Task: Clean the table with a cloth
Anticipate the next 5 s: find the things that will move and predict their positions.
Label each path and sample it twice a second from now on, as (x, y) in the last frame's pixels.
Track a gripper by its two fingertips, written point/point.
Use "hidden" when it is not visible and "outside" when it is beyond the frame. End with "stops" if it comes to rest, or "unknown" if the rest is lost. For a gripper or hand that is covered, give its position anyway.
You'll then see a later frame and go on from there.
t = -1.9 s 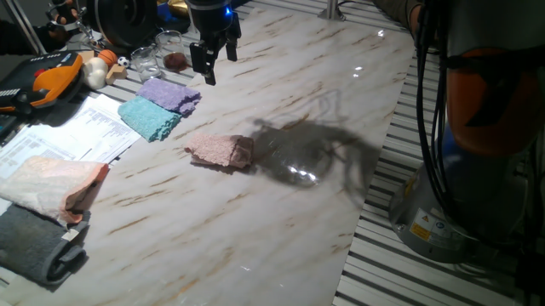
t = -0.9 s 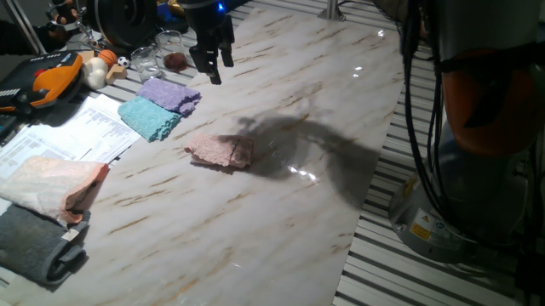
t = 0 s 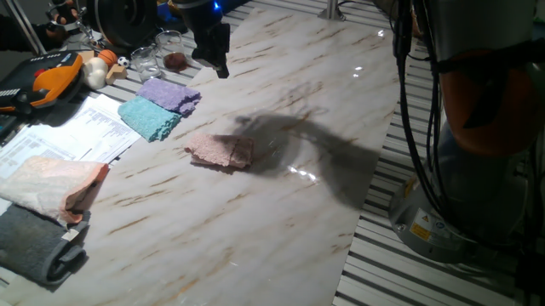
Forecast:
gripper: (223, 75)/(223, 75) (223, 75)/(223, 75) (223, 75)/(223, 75) (223, 75)/(223, 75) (207, 102)/(215, 93) (193, 122)/(206, 110) (192, 139)/(209, 122) (196, 143)/(208, 128) (201, 144)/(211, 131) (205, 148)/(215, 135) (207, 152)/(214, 142)

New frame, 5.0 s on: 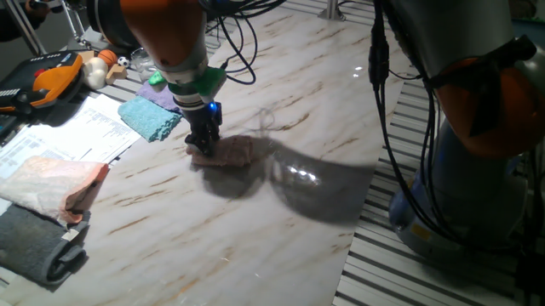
pink folded cloth: (221, 151) (222, 146) (225, 136) (227, 130) (230, 124) (234, 118) (234, 118) (233, 119) (240, 113) (246, 107) (253, 100)
gripper: (207, 152)/(214, 141) (210, 144)/(212, 141) (213, 136)/(214, 133) (215, 129)/(216, 126) (218, 124)/(219, 121) (223, 116)/(224, 113) (223, 117)/(224, 114) (222, 117)/(225, 115) (227, 110)/(229, 108) (236, 105)/(238, 103) (243, 98)/(245, 96)

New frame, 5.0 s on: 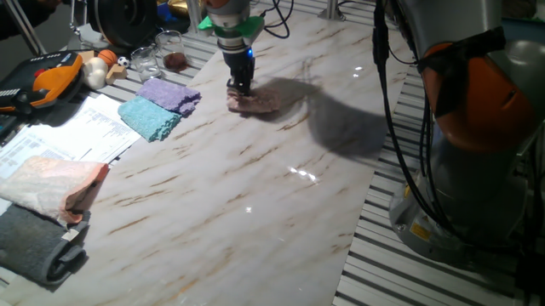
pink folded cloth: (253, 100) (253, 97) (251, 96) (253, 95) (257, 95) (260, 96) (261, 102) (259, 111) (257, 118) (254, 123) (248, 128)
gripper: (244, 97)/(245, 95) (245, 95)/(246, 93) (242, 93)/(244, 91) (238, 92)/(239, 90) (248, 91)/(250, 89) (252, 94)/(254, 92) (251, 102)/(252, 100) (249, 112)/(251, 110) (246, 121)/(248, 119) (243, 126)/(245, 124) (236, 129)/(238, 127)

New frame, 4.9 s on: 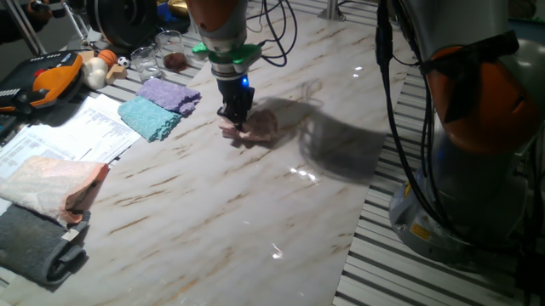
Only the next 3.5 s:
pink folded cloth: (250, 127) (242, 132) (231, 131) (226, 134) stops
gripper: (238, 129)/(240, 127) (229, 132)/(232, 130) (219, 127)/(222, 125) (214, 128)/(217, 125) (209, 130)/(218, 123) (212, 119)/(225, 108) (221, 95)/(224, 93) (231, 86)/(231, 86)

